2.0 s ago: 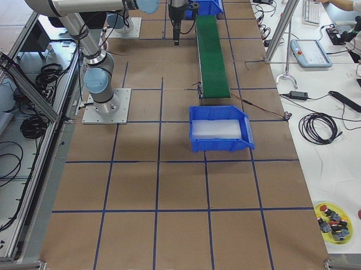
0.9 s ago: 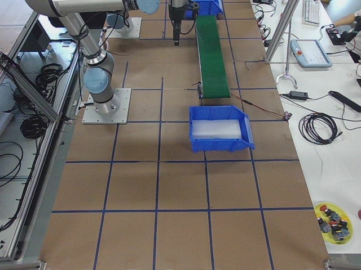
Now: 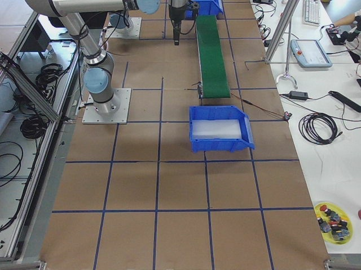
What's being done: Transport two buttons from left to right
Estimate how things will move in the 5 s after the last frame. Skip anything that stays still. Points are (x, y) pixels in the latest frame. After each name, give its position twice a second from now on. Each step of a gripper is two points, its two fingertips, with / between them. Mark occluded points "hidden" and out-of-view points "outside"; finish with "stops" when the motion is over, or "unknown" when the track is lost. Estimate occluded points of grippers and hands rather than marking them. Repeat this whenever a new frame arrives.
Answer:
robot's left gripper: outside outside outside outside outside outside/(192, 3) (192, 0)/(192, 6) (191, 4)/(192, 9) (191, 6)/(191, 10) (193, 3)/(193, 6) outside

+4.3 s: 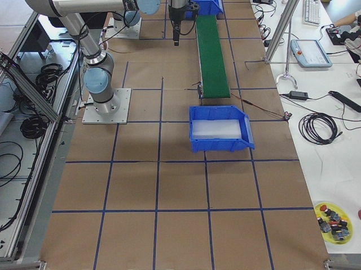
yellow-capped push button: hidden hidden hidden hidden hidden (207, 9) (204, 16) (205, 19) (206, 21) (206, 23) (206, 24)
robot's left gripper: (191, 6)/(192, 8) outside outside outside outside/(209, 2) (205, 12)/(205, 15) (204, 18)/(204, 21) (205, 20)/(205, 23) (208, 13)/(208, 19) outside/(209, 5) outside

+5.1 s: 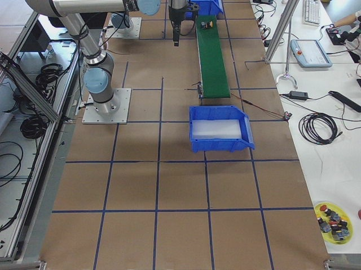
yellow-capped push button: (206, 25) (207, 26) (207, 28) (208, 30) (208, 31) (208, 33) (208, 35) (209, 36) (209, 38) (209, 40) (209, 42)
robot's left gripper: outside outside outside outside outside/(207, 1) (206, 2)/(206, 7) (205, 4)/(205, 10) (205, 5)/(206, 9) (206, 5)/(206, 7) outside outside

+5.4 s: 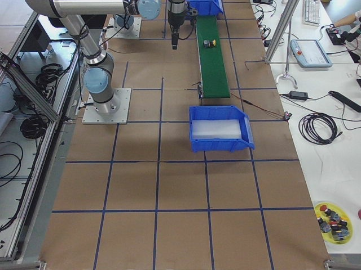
yellow-capped push button: (209, 43) (210, 45) (210, 47) (210, 49) (211, 52) (211, 54) (212, 56) (212, 58) (213, 60) (213, 62) (213, 65)
red-capped push button: hidden (206, 1) (207, 5) (208, 10) hidden hidden hidden hidden hidden hidden hidden
robot's left gripper: outside outside/(207, 1) (209, 6)/(209, 8) (209, 12)/(209, 15) (209, 15)/(209, 18) (208, 16)/(208, 19) (209, 14)/(209, 19) (210, 3)/(210, 10) outside outside outside
robot's right gripper: (176, 38)/(175, 49) (176, 39)/(174, 50) (181, 43)/(180, 54) (195, 49)/(194, 61) (206, 55)/(205, 66) (212, 56)/(212, 67) (212, 55)/(211, 67) (213, 57)/(213, 69) (212, 59)/(212, 70) stops

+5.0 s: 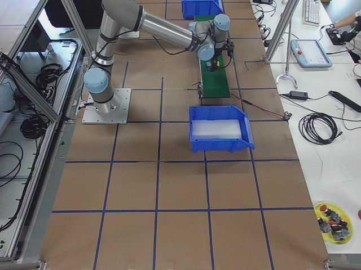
yellow-capped push button: (213, 65) (214, 66) (215, 68) (220, 70) (227, 73) (223, 93) (218, 113) (214, 122) (209, 127) (207, 130) (206, 131)
red-capped push button: hidden hidden hidden hidden hidden hidden (210, 37) (210, 39) (211, 41) (211, 43) (212, 45)
robot's right gripper: (212, 60)/(212, 71) (212, 65)/(212, 75) (210, 69)/(210, 74) (218, 63)/(218, 67) (222, 73)/(224, 79) (221, 100)/(222, 106) (214, 115)/(215, 122) (209, 124)/(211, 131) (205, 127)/(207, 134) (202, 130)/(203, 136) (201, 130)/(202, 136)

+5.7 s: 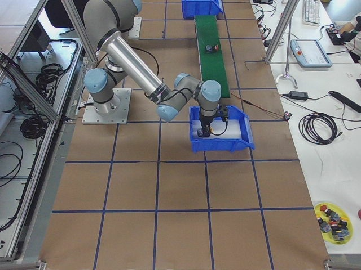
red-capped push button: (212, 48) hidden hidden hidden hidden (214, 61) (214, 62) (214, 65) (215, 67) (215, 70) (215, 71)
robot's right gripper: (203, 126)/(205, 136) (211, 114)/(214, 128) (219, 96)/(224, 111) (220, 71)/(224, 84) (216, 50)/(218, 61) (213, 51)/(214, 61) (213, 57)/(214, 68) (212, 58)/(212, 69) (214, 58)/(214, 69) (214, 64)/(214, 74) (212, 70)/(212, 77)

